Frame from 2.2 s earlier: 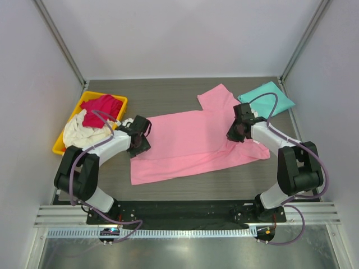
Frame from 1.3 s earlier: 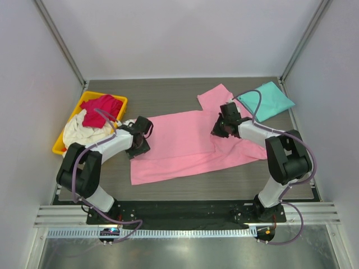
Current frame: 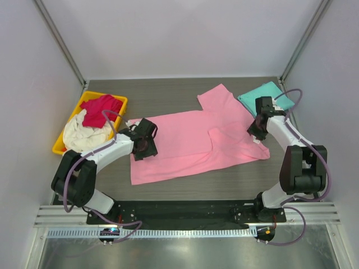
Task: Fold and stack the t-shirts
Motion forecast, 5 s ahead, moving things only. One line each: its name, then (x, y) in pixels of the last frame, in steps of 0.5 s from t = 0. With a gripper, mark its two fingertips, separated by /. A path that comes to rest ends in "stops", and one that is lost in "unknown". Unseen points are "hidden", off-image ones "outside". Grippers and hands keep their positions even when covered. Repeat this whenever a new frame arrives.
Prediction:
robot's left gripper: (143, 158)/(153, 154) (138, 163)/(148, 159) (133, 165)/(143, 161) (140, 134)/(151, 130) (145, 138)/(157, 134) (148, 138)/(160, 134) (150, 138)/(162, 134) (152, 136)/(163, 132) (150, 121)/(162, 118) (132, 111)/(143, 108) (132, 118)/(141, 117)
robot's right gripper: (251, 135)/(255, 138) (258, 153)/(262, 156) (264, 160)/(267, 164) (260, 122)/(264, 125) (243, 107)/(243, 107) (245, 106)/(245, 106) (244, 100)/(244, 100) (245, 94)/(245, 94) (242, 92)/(243, 92) (225, 86)/(229, 86) (215, 87)/(220, 87)

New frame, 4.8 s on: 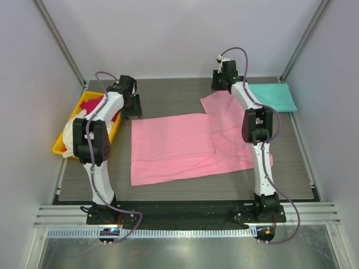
pink t-shirt: (203, 143) (203, 143) (203, 143) (203, 143) (203, 142) (203, 141) (202, 143) (201, 149) (201, 152) stops
robot's left gripper: (130, 119)/(140, 117) (132, 120)/(141, 120) (132, 124)/(140, 124) (136, 123)/(137, 123) (138, 121)/(138, 121) (136, 119)/(136, 119) (135, 124)/(135, 124) (137, 130)/(137, 130) (136, 135)/(136, 135) (133, 144)/(134, 144) (133, 143)/(140, 142)
robot's right gripper: (213, 87)/(217, 87) (221, 84)/(226, 84) (223, 87)/(228, 87) (225, 88)/(225, 88) (229, 86)/(229, 86) (245, 77)/(245, 77) (253, 91)/(253, 91) (266, 111)/(266, 111) (267, 123)/(267, 123) (265, 140)/(265, 140) (258, 151)/(258, 151)

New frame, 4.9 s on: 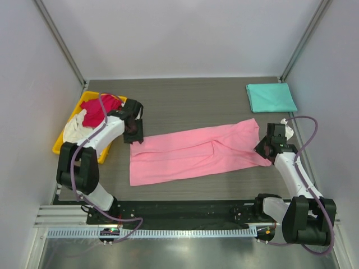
robot's left gripper: (133, 143)/(140, 142) (133, 151)/(140, 150) (135, 155)/(137, 155) (134, 150)/(134, 150) (134, 150)/(134, 150) (132, 155)/(132, 155) (133, 149)/(137, 148) (139, 149)/(143, 149) (170, 125)/(176, 125) (197, 142)/(202, 142) (202, 144)/(207, 145)
robot's right gripper: (258, 151)/(258, 151) (256, 150)/(256, 150) (255, 149)/(255, 149) (257, 147)/(257, 147) (264, 143)/(264, 143) (264, 146)/(264, 146) (254, 144)/(258, 148) (236, 140)/(242, 143) (237, 132)/(242, 136) (231, 139)/(235, 141) (235, 139)/(235, 139)

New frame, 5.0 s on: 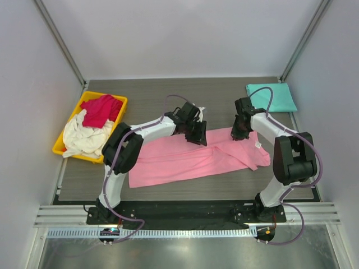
pink t-shirt: (200, 155) (199, 155) (199, 157) (197, 159) (195, 159) (193, 157) stops
robot's left gripper: (202, 144)/(207, 145) (201, 151)/(207, 152) (205, 156)/(210, 157) (194, 154)/(201, 155) (168, 146)/(176, 146) (151, 145)/(159, 144) (150, 145)/(158, 144) (149, 145)/(157, 145) (155, 136)/(164, 135) (193, 137)/(202, 137) (206, 138)/(212, 138)
robot's right gripper: (235, 139)/(235, 139) (225, 139)/(225, 139) (222, 135)/(222, 135) (216, 135)/(216, 135) (212, 135)/(212, 135) (208, 133)/(215, 131) (234, 125)/(238, 125) (232, 135)/(238, 135) (235, 136)/(235, 136) (234, 136)/(234, 136) (231, 133)/(237, 134)

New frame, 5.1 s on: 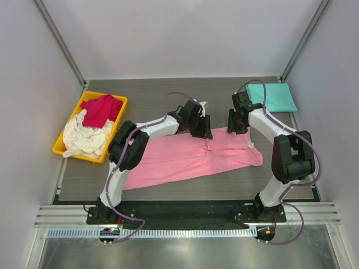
robot's left gripper: (207, 138)/(212, 138) (209, 139)/(209, 139) (213, 145)/(213, 145) (216, 158)/(216, 158) (216, 157)/(216, 157) (215, 157)/(215, 157) (215, 154)/(215, 154) (214, 155)/(214, 155) (210, 149)/(210, 149) (206, 144)/(206, 144) (205, 145)/(205, 145)
robot's right gripper: (230, 133)/(236, 133) (228, 134)/(234, 134) (234, 133)/(240, 134) (240, 131)/(245, 134) (234, 135)/(241, 137) (237, 136)/(237, 136) (236, 136)/(240, 137) (238, 140)/(238, 140) (242, 136)/(242, 136) (241, 134)/(241, 134) (240, 133)/(240, 133)

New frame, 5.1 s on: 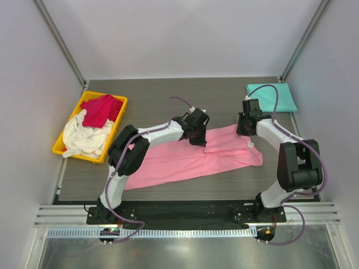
pink t-shirt: (192, 156) (192, 156) (192, 156) (191, 156) (189, 149) (187, 134) (189, 134) (195, 138) (195, 138) (196, 138) (199, 139)
robot's left gripper: (204, 145)/(205, 145) (198, 144)/(203, 144) (186, 141)/(191, 141) (173, 146)/(179, 145) (163, 134)/(170, 134) (164, 164)/(170, 165) (174, 175)/(180, 176) (203, 185)/(209, 187) (173, 168)/(179, 169) (166, 183)/(167, 183) (180, 186)/(185, 187)
robot's right gripper: (240, 133)/(240, 133) (239, 128)/(244, 129) (233, 137)/(234, 137) (232, 142)/(234, 142) (227, 126)/(229, 126) (212, 101)/(215, 101) (207, 98)/(212, 99) (220, 95)/(228, 97) (220, 114)/(228, 116) (230, 107)/(234, 108) (229, 97)/(229, 97)

